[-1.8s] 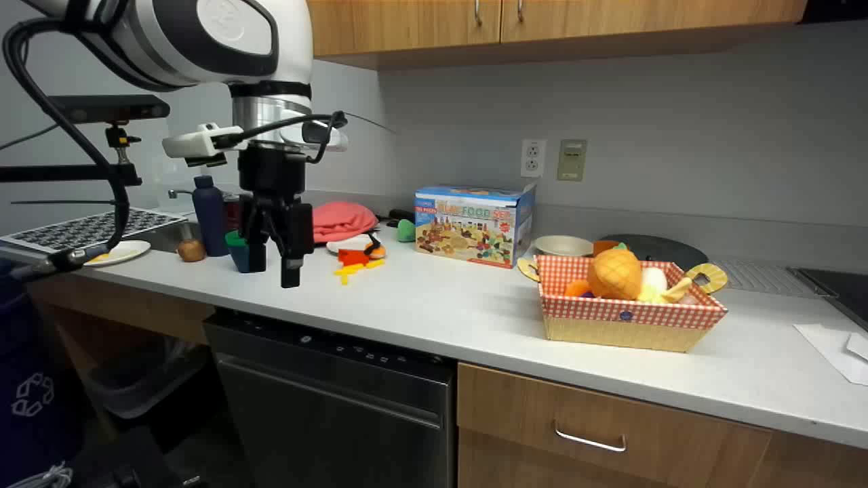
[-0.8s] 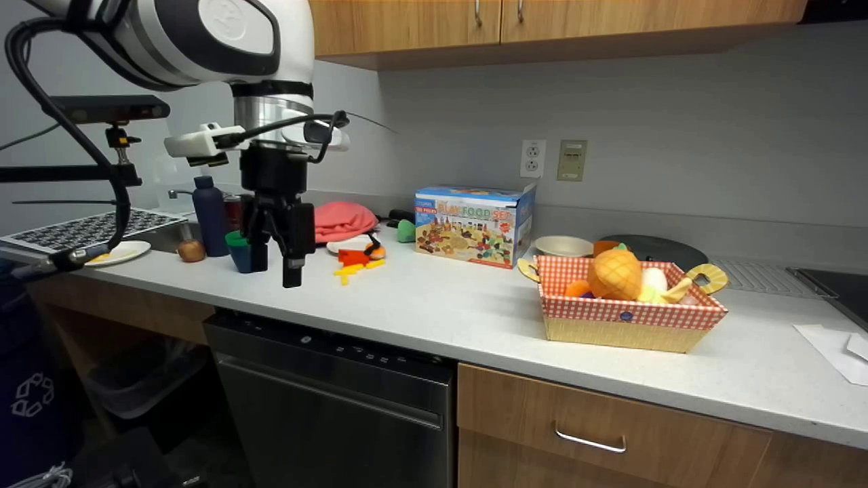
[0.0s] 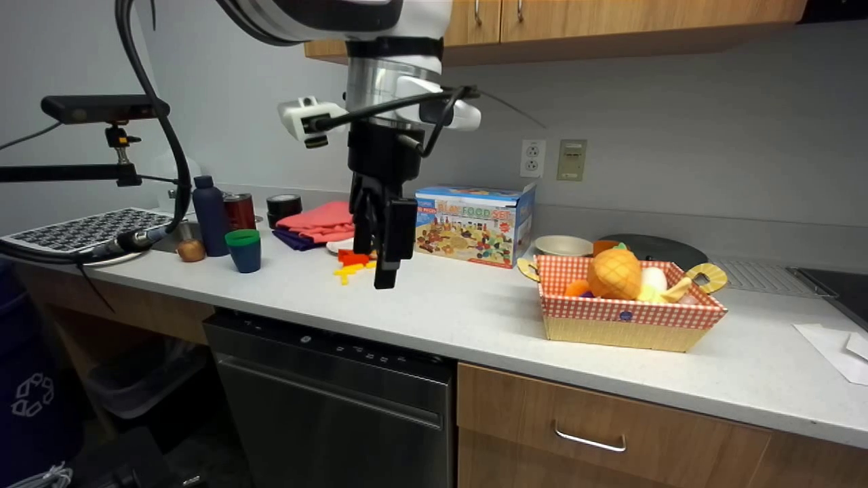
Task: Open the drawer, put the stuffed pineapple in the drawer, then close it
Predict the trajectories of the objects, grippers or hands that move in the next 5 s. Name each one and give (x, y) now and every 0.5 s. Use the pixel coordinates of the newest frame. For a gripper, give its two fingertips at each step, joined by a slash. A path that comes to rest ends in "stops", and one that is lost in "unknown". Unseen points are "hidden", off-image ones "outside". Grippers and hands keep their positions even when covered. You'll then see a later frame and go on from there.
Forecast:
gripper: (386, 287)/(365, 255) (439, 327)/(422, 287) (524, 425)/(517, 369) (540, 430)/(533, 375) outside/(581, 441) outside/(608, 451) outside/(605, 455) outside/(611, 447) outside/(597, 443) outside/(592, 451) outside/(593, 465)

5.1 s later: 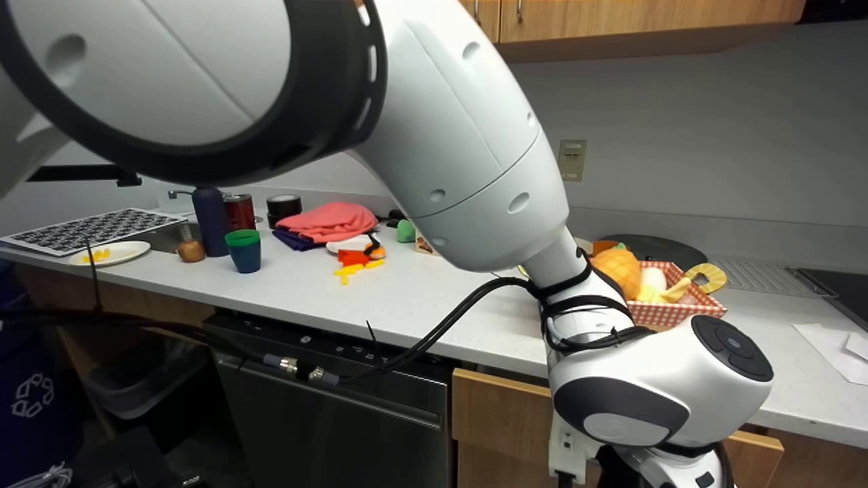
wooden drawer with metal handle: (602, 435) (598, 445) (594, 456) (591, 464) stops
gripper: outside/(593, 468) outside outside outside outside outside/(616, 438) outside/(621, 426) (747, 343)/(669, 294) (734, 282)/(658, 247) (724, 279)/(648, 252) (671, 246)/(606, 230)

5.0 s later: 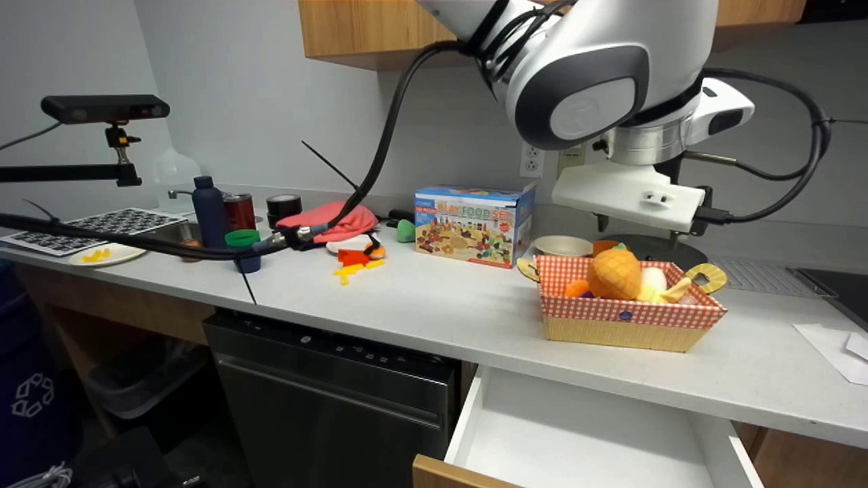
stuffed pineapple: (616, 272) (616, 272) (616, 272) (615, 270) (639, 240) (629, 235) (570, 306) (519, 366) (493, 397) (503, 403) (509, 454)
gripper: (671, 246)/(606, 230) (663, 252)/(603, 238) (648, 271)/(593, 259) (636, 269)/(600, 261) (651, 228)/(637, 226) (640, 231)/(629, 229) (597, 296)/(586, 292) (524, 366)/(515, 359) (495, 390)/(488, 383) (510, 398)/(494, 382) (549, 413)/(506, 377)

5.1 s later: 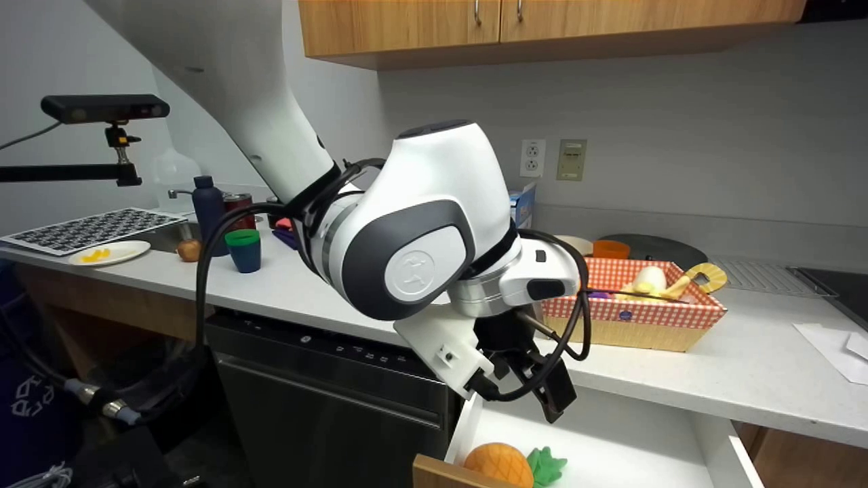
stuffed pineapple: (510, 470) (510, 470) (510, 470) (510, 470) (510, 470) (510, 468) (516, 449) (518, 442) (519, 436) hidden hidden
wooden drawer with metal handle: (591, 464) (591, 464) (591, 464) (591, 464) (591, 463) (592, 462) (594, 455) (595, 452) (595, 449) (598, 443) (600, 436)
gripper: (553, 413)/(504, 376) (550, 406)/(501, 371) (582, 452)/(524, 407) outside/(512, 487) outside outside outside outside/(514, 480) outside/(516, 475) (570, 438)/(509, 426) (568, 404)/(513, 396)

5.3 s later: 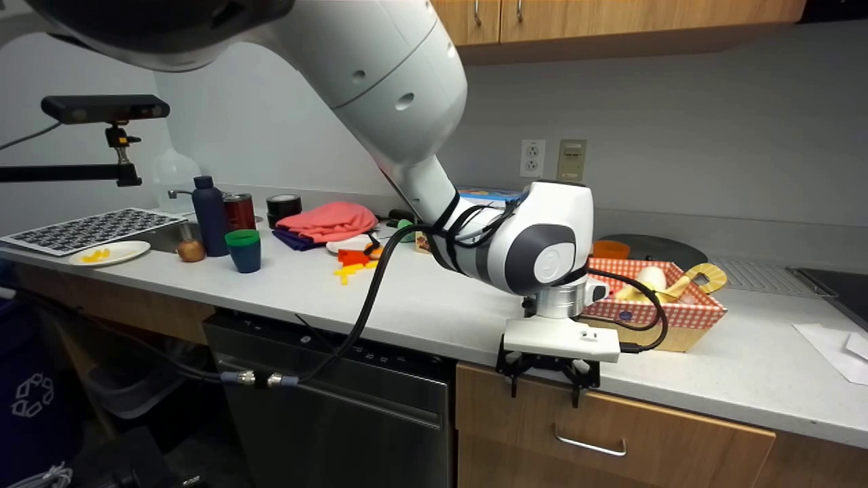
gripper: (573, 404)/(517, 396) (587, 387)/(525, 385) (569, 326)/(504, 332) (535, 299)/(470, 309) stops

